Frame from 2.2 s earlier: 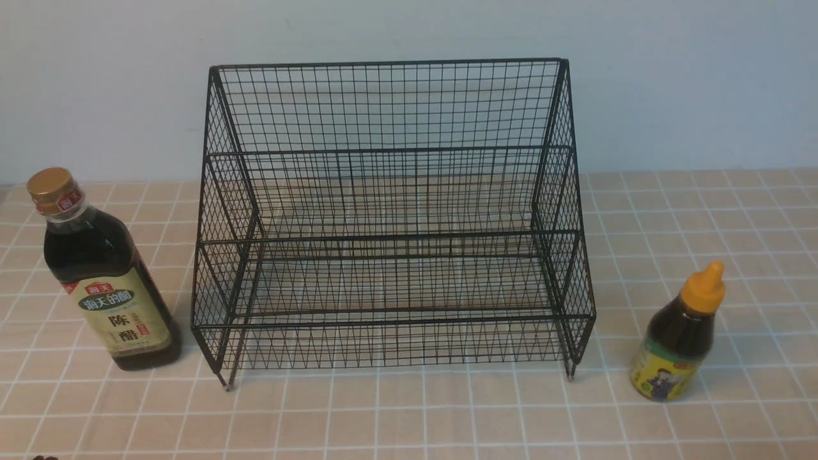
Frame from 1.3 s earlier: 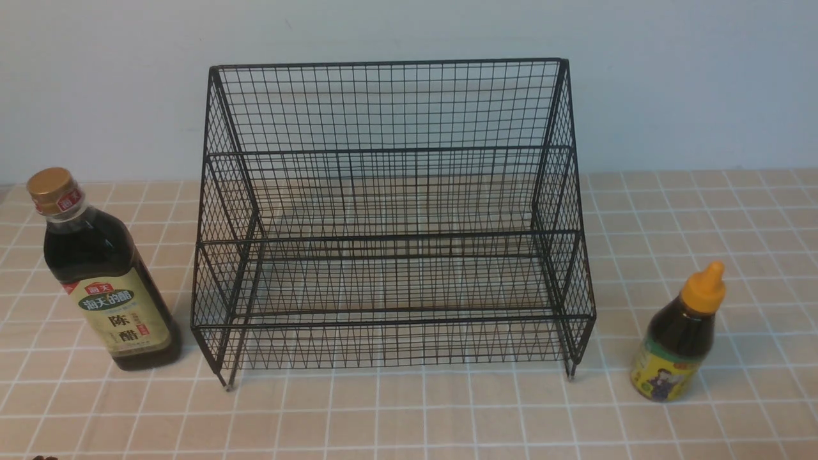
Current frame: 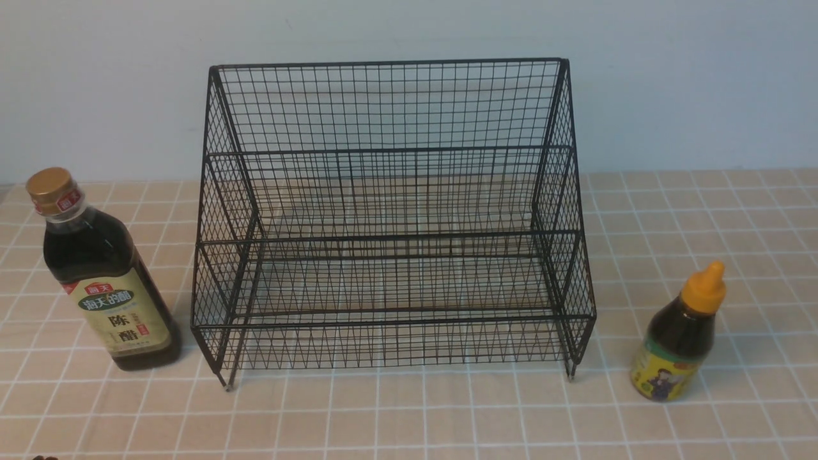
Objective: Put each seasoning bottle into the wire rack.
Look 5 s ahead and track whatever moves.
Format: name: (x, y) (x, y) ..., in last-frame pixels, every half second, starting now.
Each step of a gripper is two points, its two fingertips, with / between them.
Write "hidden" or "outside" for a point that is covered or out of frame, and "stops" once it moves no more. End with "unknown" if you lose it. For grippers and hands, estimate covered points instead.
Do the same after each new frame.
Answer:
small sauce bottle with orange cap: (677, 336) (677, 336) (677, 336) (678, 335) (684, 278) (665, 167) (586, 168) (521, 260) (518, 284) stops
robot's right gripper: outside (748, 246)/(790, 243) (688, 278)/(747, 276) (675, 304)/(728, 297) (684, 291)/(711, 285) (744, 63)/(775, 49) (554, 120)/(581, 102) (508, 224)/(532, 208) (506, 256)/(535, 240) (631, 105)/(685, 88) outside

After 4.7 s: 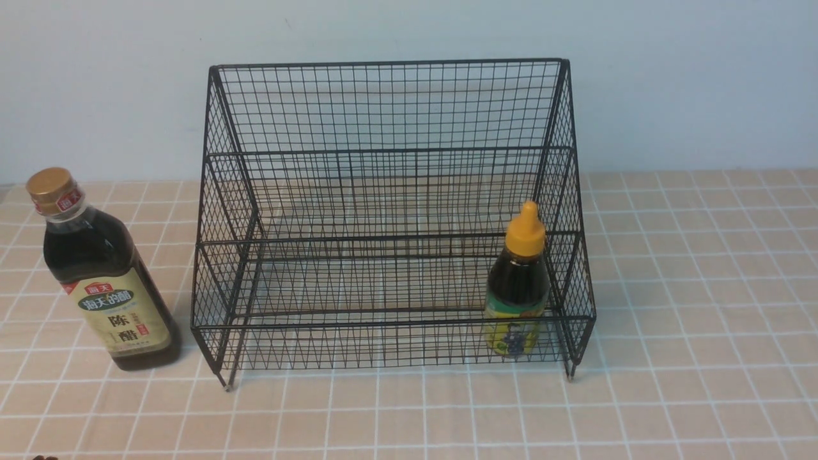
robot's left gripper: outside outside outside outside outside outside outside outside outside outside/(46, 162) outside/(52, 152)

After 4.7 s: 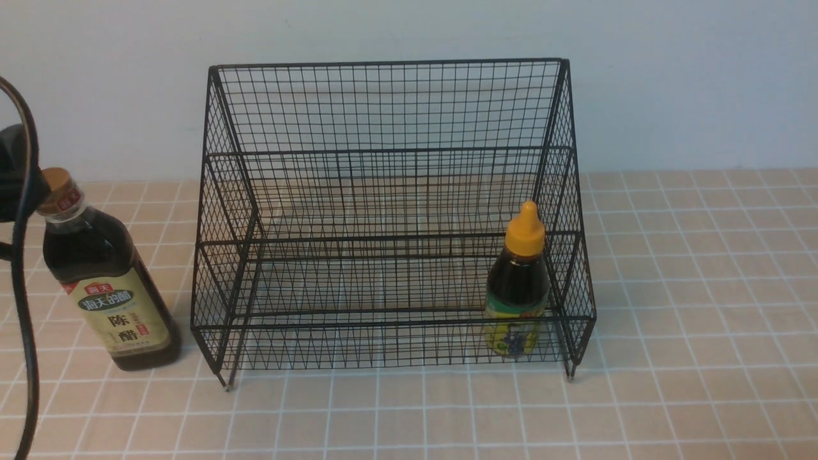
tall vinegar bottle with gold cap: (106, 275) (106, 275) (106, 274) (105, 272) (101, 275) (91, 240) (64, 148) (102, 86) (207, 108) (255, 153) (281, 194)
robot's left gripper: outside/(22, 134) outside/(49, 146) outside/(61, 153) outside/(72, 156) (22, 181)/(69, 176) (39, 163)/(81, 163) outside outside outside (239, 62)/(275, 68) (251, 90)/(287, 97)

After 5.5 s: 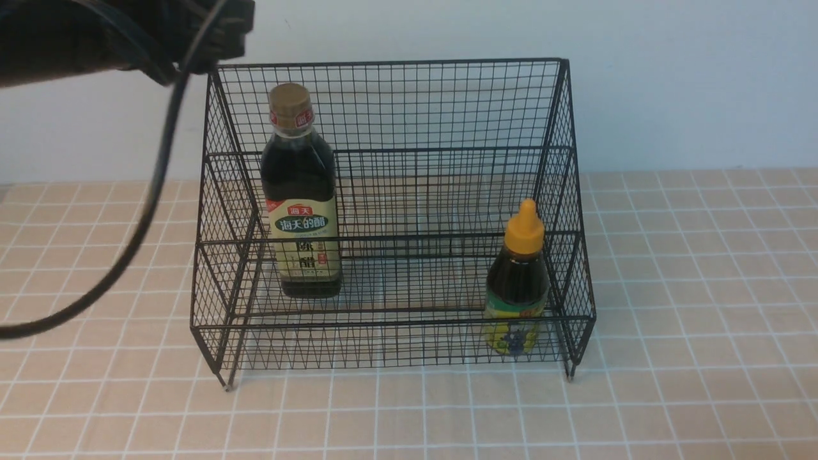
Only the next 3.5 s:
robot's left gripper: outside/(245, 9) (98, 178)/(98, 178) outside outside outside outside stops

